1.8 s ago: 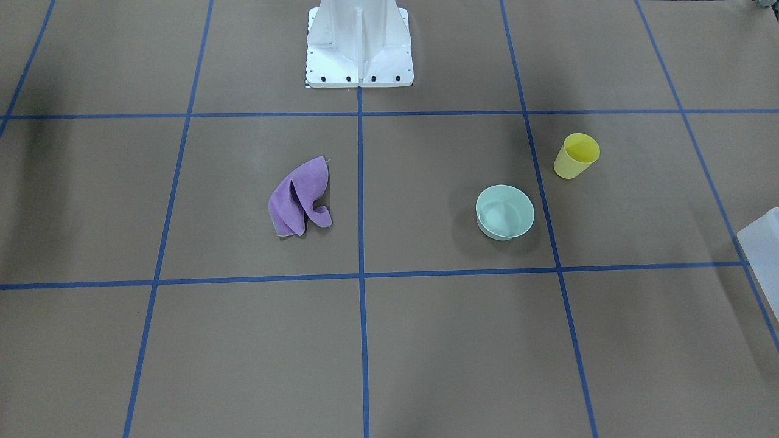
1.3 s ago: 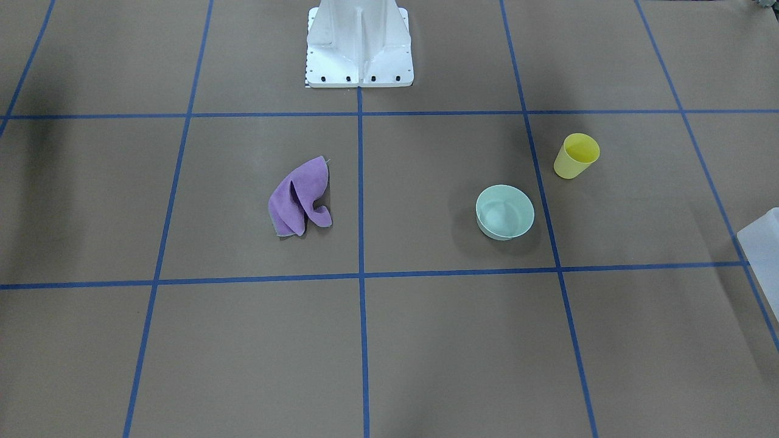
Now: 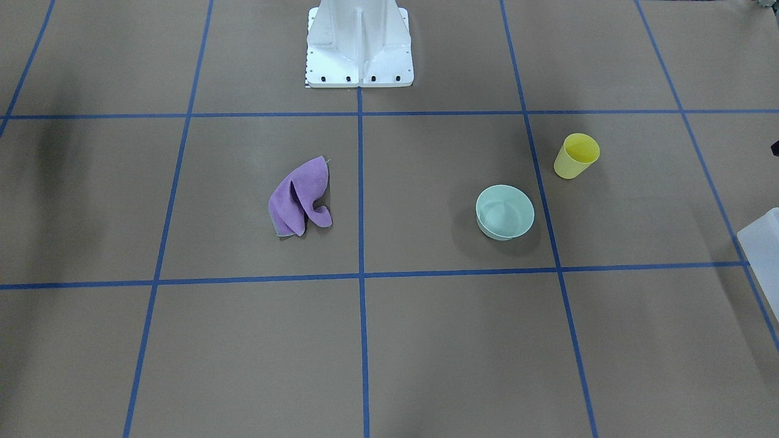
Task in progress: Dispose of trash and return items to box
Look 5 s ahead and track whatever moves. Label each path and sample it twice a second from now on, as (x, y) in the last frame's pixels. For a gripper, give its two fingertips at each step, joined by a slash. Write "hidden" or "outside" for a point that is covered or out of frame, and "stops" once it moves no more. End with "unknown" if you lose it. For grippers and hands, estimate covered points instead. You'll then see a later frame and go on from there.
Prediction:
right gripper: outside outside outside (605, 141)/(645, 150) (594, 149)/(628, 157) (587, 153)/(613, 159) (595, 145)/(607, 149) outside outside outside outside

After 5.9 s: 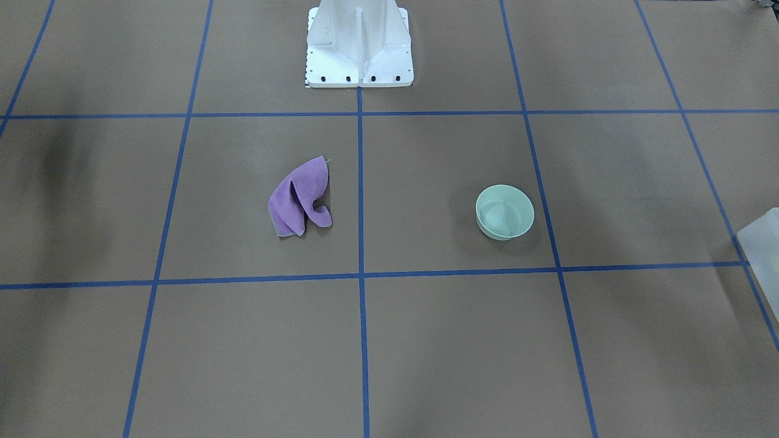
mint green bowl: (504, 212) (504, 212) (504, 212) (503, 211) (501, 208) (498, 206) (607, 217) (724, 229) hidden hidden hidden
right gripper: outside outside (674, 218)/(725, 227) (544, 193)/(586, 204) (533, 201)/(557, 208) (522, 210)/(528, 211) outside outside outside outside outside

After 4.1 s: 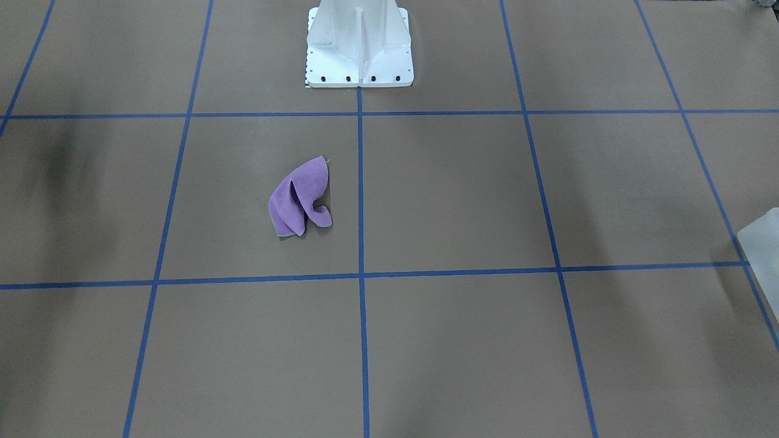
left gripper: outside outside outside outside outside outside outside (101, 187)/(157, 183) (165, 174)/(219, 171) (240, 162)/(290, 161) (264, 169)/(304, 168)

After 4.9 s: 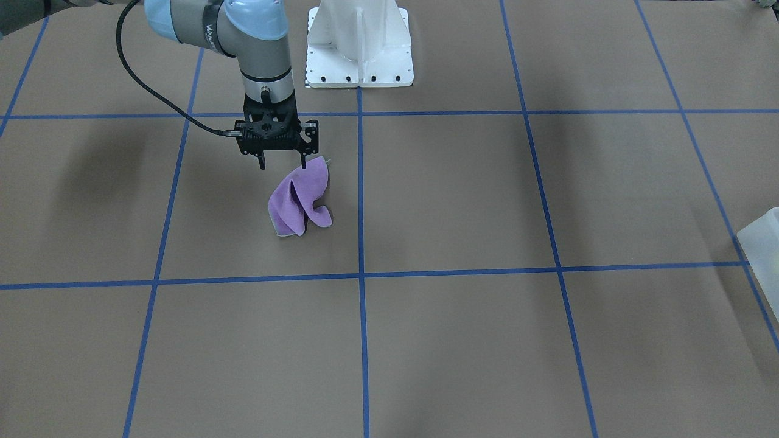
purple cloth: (299, 198) (297, 201) (295, 204) (292, 207) (237, 212) (190, 217) hidden hidden hidden hidden hidden
left gripper: (263, 168)/(304, 167) (271, 175)/(300, 174) (279, 181)/(296, 181) (287, 188)/(292, 188) (224, 195)/(229, 195) (169, 201)/(175, 201) outside outside outside outside outside

